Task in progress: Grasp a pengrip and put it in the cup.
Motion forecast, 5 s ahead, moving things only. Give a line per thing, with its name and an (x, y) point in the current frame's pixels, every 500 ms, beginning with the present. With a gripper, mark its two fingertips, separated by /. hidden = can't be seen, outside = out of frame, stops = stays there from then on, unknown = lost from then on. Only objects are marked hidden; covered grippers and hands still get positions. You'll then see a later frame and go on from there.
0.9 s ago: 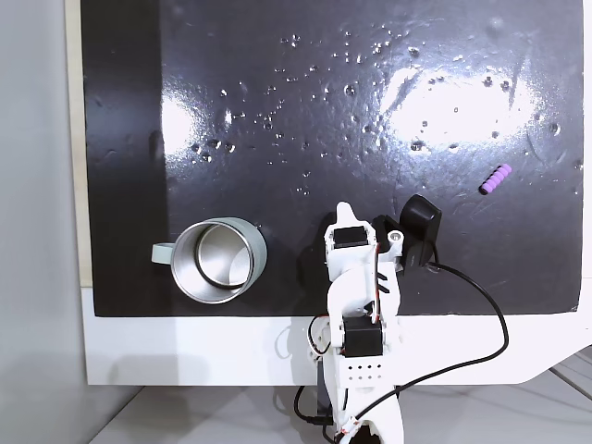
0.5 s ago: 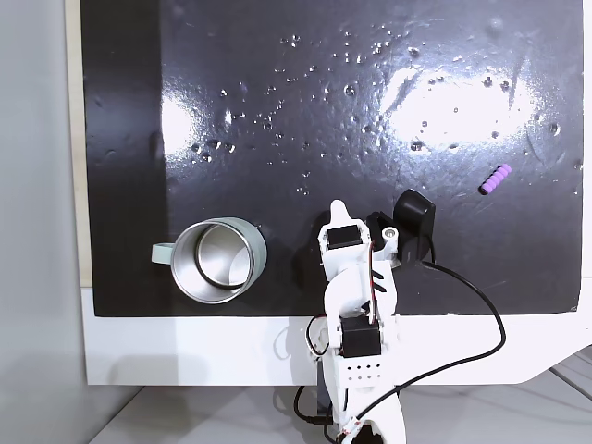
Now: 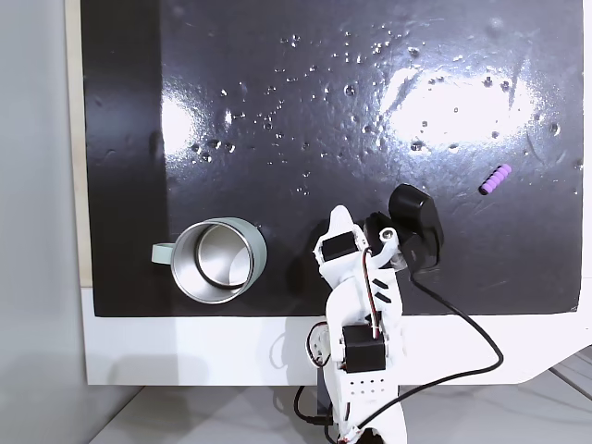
gripper: (347, 208)/(347, 208) (400, 213)/(400, 213) (459, 194)/(459, 194) (493, 191)/(493, 191) (505, 188)/(505, 188) (518, 174)/(507, 156) (500, 184)/(488, 164) (497, 186)/(496, 185) (461, 160)/(461, 159) (346, 172)/(345, 171) (257, 224)/(255, 223)

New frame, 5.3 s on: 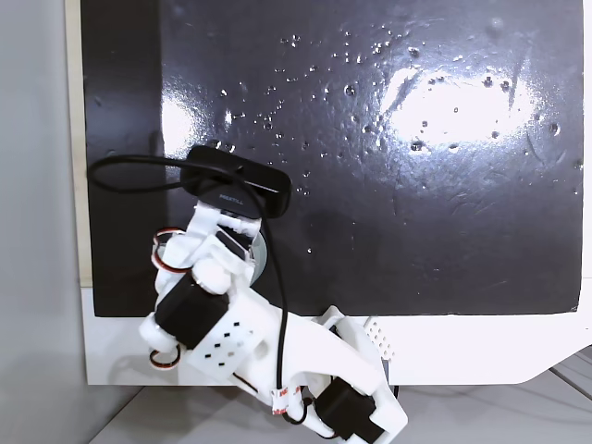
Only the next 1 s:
gripper: (225, 252)/(224, 251) (215, 253)/(206, 250) (215, 253)/(164, 237)

